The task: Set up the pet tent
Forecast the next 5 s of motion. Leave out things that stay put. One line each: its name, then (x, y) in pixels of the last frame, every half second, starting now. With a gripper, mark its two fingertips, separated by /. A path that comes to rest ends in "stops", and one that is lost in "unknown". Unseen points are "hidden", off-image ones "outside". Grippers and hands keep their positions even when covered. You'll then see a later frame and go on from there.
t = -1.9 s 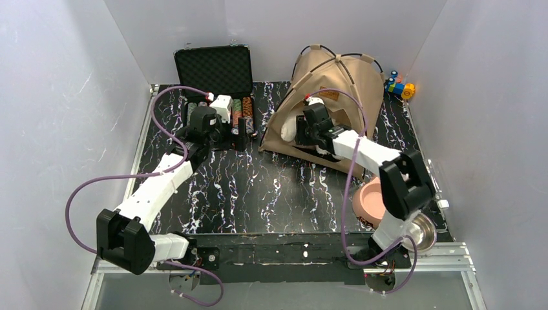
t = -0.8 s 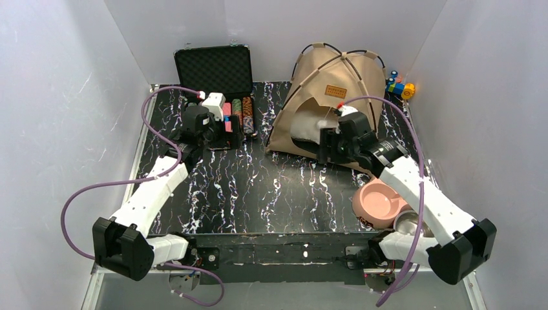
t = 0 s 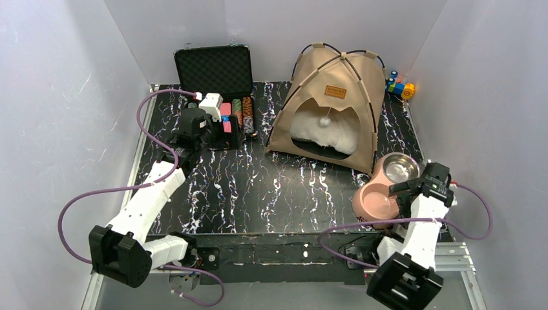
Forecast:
steel bowl: (413, 227) (413, 222) (413, 217) (407, 204) (394, 194) (385, 194) (383, 197) stops
robot's right gripper: (391, 196)/(400, 222) (404, 199)/(407, 219) (410, 203)/(410, 203) (416, 188)/(416, 188) (385, 174)/(385, 174) (368, 185)/(369, 186) (373, 167)/(395, 177) (412, 170)/(436, 175) (423, 175)/(446, 177) (425, 182)/(448, 182) (427, 184)/(442, 183)

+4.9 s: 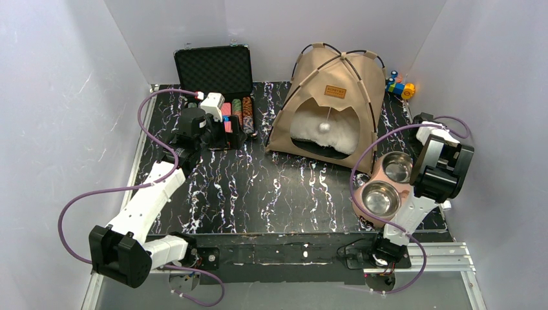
clear plastic bottle: hidden hidden hidden hidden hidden hidden hidden (415, 173) (373, 136) (322, 142) (319, 144)
robot's left gripper: (223, 131)/(246, 135) (223, 131)/(246, 135) (223, 131)/(246, 135) (223, 130)/(246, 134) (225, 129)/(247, 135) (225, 129)/(247, 134) (225, 130)/(247, 135) (227, 128)/(248, 135) (274, 144)/(287, 160) (305, 148)/(315, 165) (317, 151)/(326, 166)
robot's right gripper: (426, 184)/(444, 183) (426, 179)/(438, 180) (421, 176)/(443, 176) (424, 184)/(447, 181) (424, 183)/(448, 178) (419, 181)/(434, 178) (415, 182)/(430, 179) (408, 164)/(424, 166) (349, 134)/(359, 135) (322, 142)/(329, 142) (320, 142)/(328, 142)

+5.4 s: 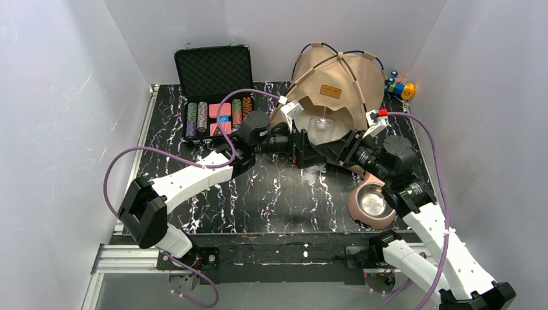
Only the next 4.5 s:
clear plastic bottle: (317, 146) (311, 154) (303, 168) (295, 183) (295, 189) (296, 189) (300, 190) (390, 161) (412, 183) (413, 184)
robot's left gripper: (317, 148)/(327, 160) (318, 154)/(323, 160) (300, 176)/(303, 186) (300, 195)/(300, 208) (296, 200)/(296, 213) (298, 196)/(298, 210) (295, 184)/(299, 209) (265, 149)/(280, 164) (258, 146)/(274, 158) (259, 147)/(275, 159)
robot's right gripper: (317, 145)/(325, 146) (317, 149)/(325, 150) (325, 153)/(342, 151) (310, 173)/(325, 174) (301, 183)/(318, 183) (299, 181)/(314, 181) (313, 171)/(330, 173) (396, 148)/(417, 160) (410, 169)/(429, 184) (410, 167)/(430, 182)

